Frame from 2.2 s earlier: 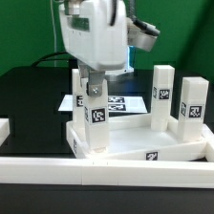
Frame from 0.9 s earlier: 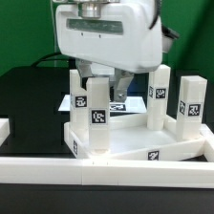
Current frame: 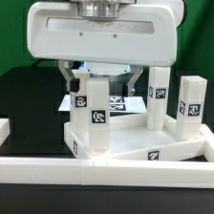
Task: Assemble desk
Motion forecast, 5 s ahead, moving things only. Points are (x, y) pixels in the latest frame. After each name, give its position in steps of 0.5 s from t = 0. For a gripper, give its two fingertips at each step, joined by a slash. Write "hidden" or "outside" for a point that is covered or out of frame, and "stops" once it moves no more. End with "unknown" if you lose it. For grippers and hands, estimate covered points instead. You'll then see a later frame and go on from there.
white table leg: (99, 115) (97, 115) (97, 114) (97, 115) (98, 115) (103, 116) (105, 117) stops
white tabletop with three attached legs: (136, 125) (135, 125) (134, 125) (135, 125) (134, 125) (130, 123) stops
gripper: (78, 92)/(122, 96) (80, 93)/(116, 95) (88, 94)/(108, 95) (89, 93)/(107, 96) (93, 93)/(102, 98) (102, 94)/(102, 99) (102, 93)/(103, 102) (98, 93)/(119, 102) (93, 94)/(131, 101) (88, 94)/(133, 98) (94, 96)/(120, 97)

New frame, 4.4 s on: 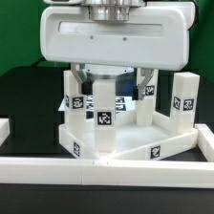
white table leg: (105, 117) (105, 117) (106, 117) (108, 117) (111, 117) (114, 117) (116, 118) stops
gripper: (89, 94)/(133, 99) (90, 95)/(125, 97) (97, 96)/(117, 97) (99, 95)/(116, 98) (106, 95)/(115, 100) (113, 96)/(114, 101) (115, 93)/(115, 104) (110, 94)/(129, 104) (104, 96)/(140, 103) (98, 98)/(141, 101) (107, 99)/(129, 100)

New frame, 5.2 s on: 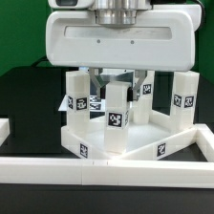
white table leg: (117, 118) (120, 118) (122, 119) (125, 119) (127, 119) (128, 119) (128, 119) (128, 119) (128, 119) (127, 119) (130, 120)
gripper: (108, 99)/(128, 100) (110, 98)/(127, 101) (116, 99)/(128, 103) (121, 98)/(125, 103) (127, 99)/(126, 104) (121, 96)/(132, 107) (114, 97)/(143, 106) (113, 100)/(153, 106) (107, 101)/(152, 104) (115, 102)/(141, 104) (118, 102)/(138, 104)

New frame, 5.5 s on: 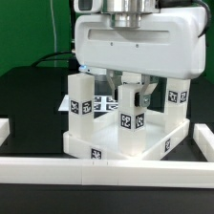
white table leg: (132, 120) (134, 120) (136, 120) (136, 120) (137, 120) (137, 120) (137, 120) (136, 120) (134, 120) (133, 120) (132, 120)
white tabletop with three attached legs: (127, 122) (131, 122) (132, 122) (132, 122) (132, 122) (132, 122) (132, 122) (132, 122) stops
gripper: (122, 101)/(139, 105) (127, 101)/(136, 105) (132, 100)/(134, 105) (131, 99)/(136, 109) (124, 98)/(147, 109) (117, 100)/(154, 107) (113, 102)/(157, 105) (110, 100)/(156, 101) (117, 101)/(148, 101) (123, 101)/(143, 102) (123, 100)/(141, 103)

